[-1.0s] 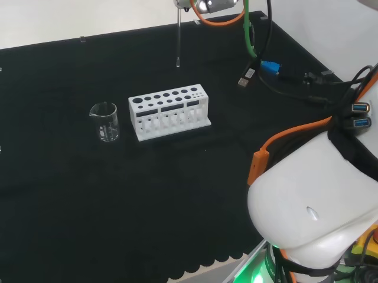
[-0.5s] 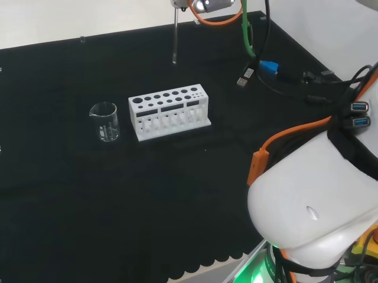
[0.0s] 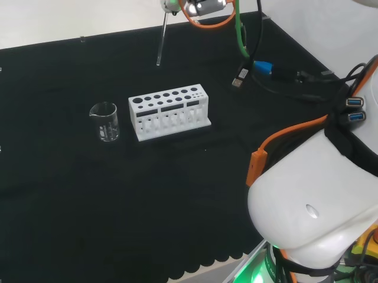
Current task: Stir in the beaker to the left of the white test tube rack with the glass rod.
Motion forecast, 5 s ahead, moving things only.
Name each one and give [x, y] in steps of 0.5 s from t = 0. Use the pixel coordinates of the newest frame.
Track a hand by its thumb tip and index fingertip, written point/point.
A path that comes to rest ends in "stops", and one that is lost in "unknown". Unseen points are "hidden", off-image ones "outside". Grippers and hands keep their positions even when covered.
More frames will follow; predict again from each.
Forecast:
glass stirring rod: [163, 35] [146, 39] [128, 42] [111, 50] [106, 58] [101, 68] [101, 79] [104, 90] [105, 94] stops
robot hand: [170, 11]/[165, 9] [152, 12]/[147, 11] [135, 14]/[128, 14] [118, 21]/[112, 19] [112, 29]/[104, 28] [107, 40]/[100, 39] [106, 50]/[99, 50] [108, 62]/[100, 62] [108, 65]/[101, 66] stops

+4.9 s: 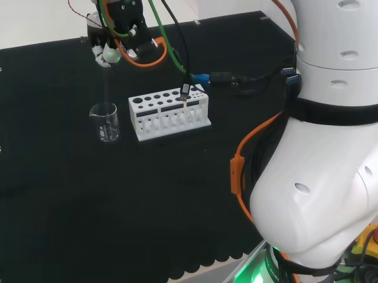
glass stirring rod: [106, 92] [106, 98] [106, 105] [105, 102] [105, 98] [107, 100] [107, 100] [106, 97] [105, 94] [111, 97] [113, 99]
robot hand: [109, 62]/[103, 63] [108, 70]/[102, 71] [108, 77]/[101, 79] [106, 74]/[100, 76] [105, 70]/[99, 72] [108, 73]/[101, 75] [108, 73]/[101, 75] [107, 69]/[100, 71] [105, 65]/[98, 68] [114, 68]/[107, 71] [116, 71]/[108, 73]

